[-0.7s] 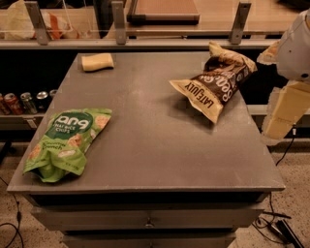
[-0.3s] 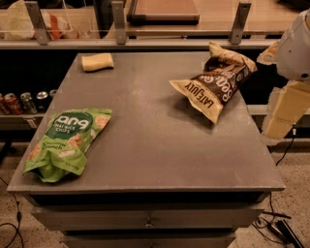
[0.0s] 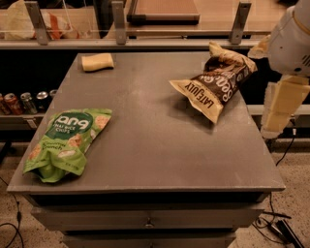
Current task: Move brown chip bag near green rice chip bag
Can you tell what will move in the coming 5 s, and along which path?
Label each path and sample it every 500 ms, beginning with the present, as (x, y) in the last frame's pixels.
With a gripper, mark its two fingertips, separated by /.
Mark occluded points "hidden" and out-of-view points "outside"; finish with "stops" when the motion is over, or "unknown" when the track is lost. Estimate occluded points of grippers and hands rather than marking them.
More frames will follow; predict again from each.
brown chip bag: (217, 81) (217, 81) (217, 81) (217, 82) (217, 82) (216, 82) (217, 82) (220, 80) (224, 75) (227, 67) (226, 56)
robot gripper: (248, 55)/(267, 136) (226, 44)/(261, 114) (214, 43)/(256, 104) (207, 47)/(252, 101) (201, 52)/(248, 97) (203, 62)/(243, 100) (215, 71)/(236, 93) (225, 75)/(232, 84) (227, 67)/(233, 75) (229, 58)/(233, 65) (227, 47)/(231, 54)

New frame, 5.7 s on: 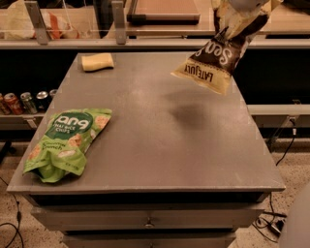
brown chip bag: (224, 42) (204, 38) (184, 35) (160, 33) (127, 36) (104, 41) (101, 51) (98, 60) (100, 72) (103, 84) (110, 93)
robot gripper: (225, 33)/(228, 39) (206, 29)/(208, 34) (186, 24)/(189, 29) (162, 22)/(165, 27) (131, 24)/(135, 29) (109, 28)/(114, 33) (106, 35)/(112, 40) (103, 43)/(110, 49) (104, 56)/(112, 62) (102, 61)/(118, 73) (94, 49)/(134, 82)

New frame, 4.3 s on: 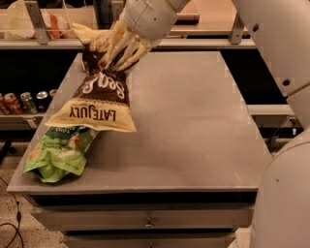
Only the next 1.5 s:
brown chip bag: (101, 81) (108, 90) (115, 100) (119, 106)
robot gripper: (105, 64)/(113, 70) (97, 53)/(129, 79) (88, 42)/(144, 87) (83, 34)/(154, 93)

